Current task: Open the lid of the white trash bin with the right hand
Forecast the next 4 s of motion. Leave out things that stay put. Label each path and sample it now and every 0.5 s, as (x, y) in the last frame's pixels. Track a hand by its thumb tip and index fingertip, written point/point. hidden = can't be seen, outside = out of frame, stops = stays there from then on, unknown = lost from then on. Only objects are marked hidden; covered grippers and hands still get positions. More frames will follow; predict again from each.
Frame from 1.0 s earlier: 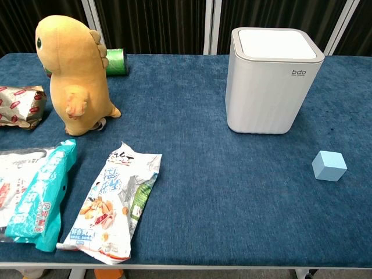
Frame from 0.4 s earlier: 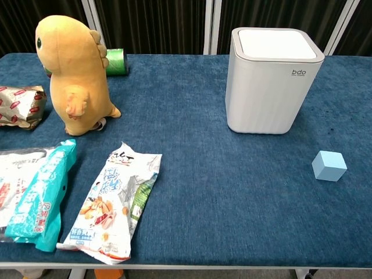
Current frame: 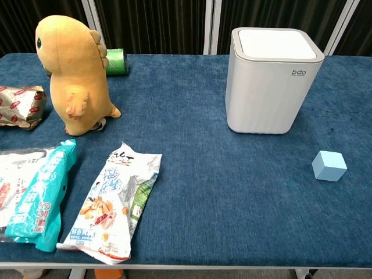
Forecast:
white trash bin lid: (277, 44) (277, 44) (275, 45) (271, 17) stops
light blue cube: (329, 166) (329, 166) (329, 166) (329, 166) (329, 166) (329, 166) (329, 166) (351, 57) hidden
right robot hand: outside (305, 97)/(288, 42) (300, 107)/(283, 53) (324, 59)/(328, 0) (364, 144)/(343, 87) (345, 177)/(319, 128) (333, 178)/(314, 154) (358, 74)/(343, 40) (310, 51)/(305, 2)

